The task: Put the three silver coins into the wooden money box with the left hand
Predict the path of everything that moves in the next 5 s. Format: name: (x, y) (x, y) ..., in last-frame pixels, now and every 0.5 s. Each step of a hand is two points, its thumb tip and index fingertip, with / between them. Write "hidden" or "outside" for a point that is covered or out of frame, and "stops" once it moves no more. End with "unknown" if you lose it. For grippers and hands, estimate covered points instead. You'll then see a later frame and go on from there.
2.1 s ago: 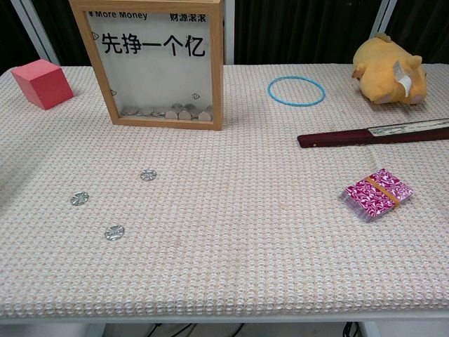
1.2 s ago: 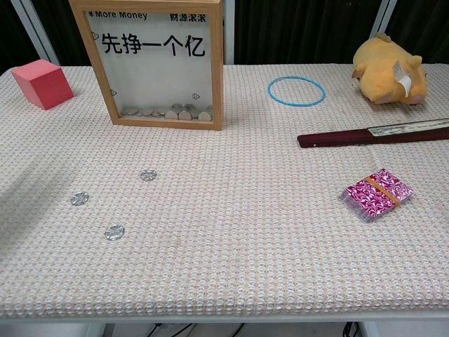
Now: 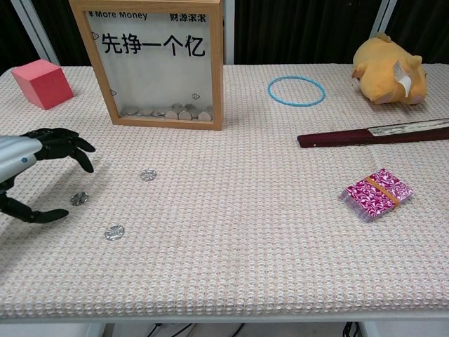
silver coin: (79, 199) (79, 199) (79, 199) (80, 198) (80, 197) (82, 198) (82, 197) (81, 197) (79, 192) (75, 175) hidden
left robot hand: (67, 213)/(92, 171) (67, 208)/(81, 182) (72, 212)/(84, 193) (72, 208)/(84, 197) (74, 204)/(83, 197) (83, 201)/(89, 197) (85, 201)/(91, 184) (85, 199)/(86, 187) (82, 193)/(80, 189) (79, 178)/(76, 173) outside

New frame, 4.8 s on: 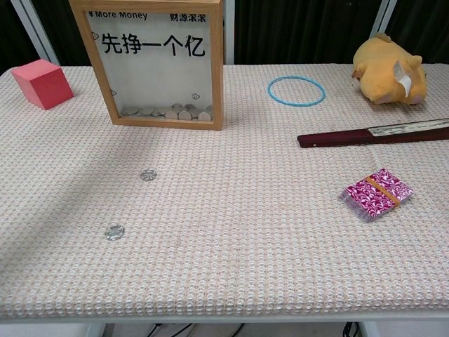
silver coin: hidden hidden hidden hidden (138, 27) (145, 94) (147, 110) stops
left robot hand: outside outside outside outside outside outside (23, 141)/(53, 68) (66, 187)/(92, 129) (106, 205)/(131, 156) (123, 202)/(151, 147) (128, 196)/(151, 163)

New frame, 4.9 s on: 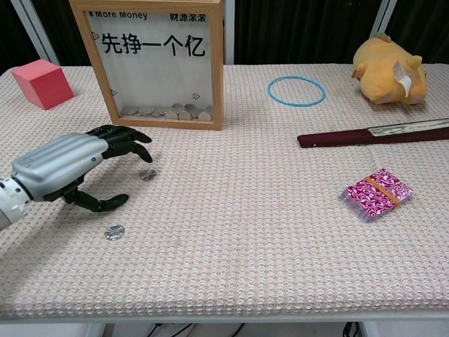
silver coin: (148, 175) (148, 175) (148, 175) (149, 174) (150, 175) (150, 174) (149, 174) (148, 173) (149, 171) (137, 155) hidden
left robot hand: (128, 197)/(151, 161) (130, 193)/(152, 168) (133, 188)/(154, 174) (137, 185)/(156, 174) (142, 182)/(156, 176) (146, 178)/(155, 173) (147, 177)/(153, 169) (147, 174)/(151, 167) (148, 171)/(150, 167) (133, 154)/(135, 151) outside

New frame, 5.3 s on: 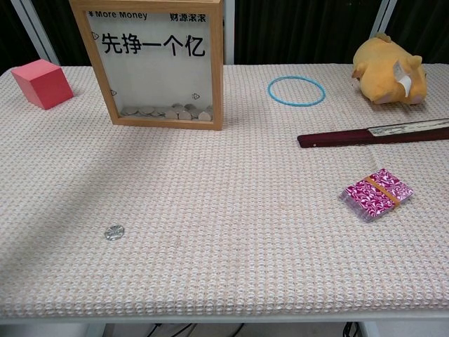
left robot hand: outside outside outside outside outside (34, 96)/(60, 0) (48, 217)/(87, 139) (70, 258)/(101, 199) (87, 254)/(109, 214) (95, 249)/(112, 225) (100, 243)/(118, 227)

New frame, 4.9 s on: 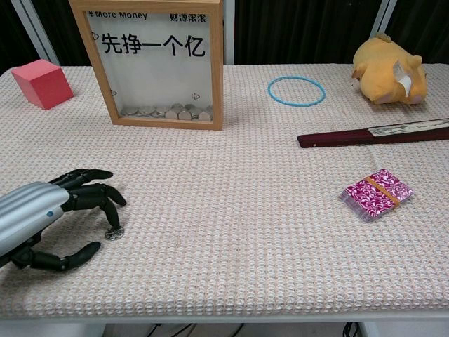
silver coin: (114, 232) (115, 233) (116, 229) (118, 227) (117, 229) (117, 229) (117, 227) (116, 221) (102, 190) (27, 50) hidden
left robot hand: (100, 244)/(117, 227) (102, 243)/(121, 230) (107, 239)/(124, 229) (114, 231)/(124, 228) (116, 232)/(128, 223) (116, 233)/(121, 221) (118, 231)/(119, 221) (118, 222)/(117, 218) (104, 193)/(103, 188) (35, 54)/(32, 46) outside

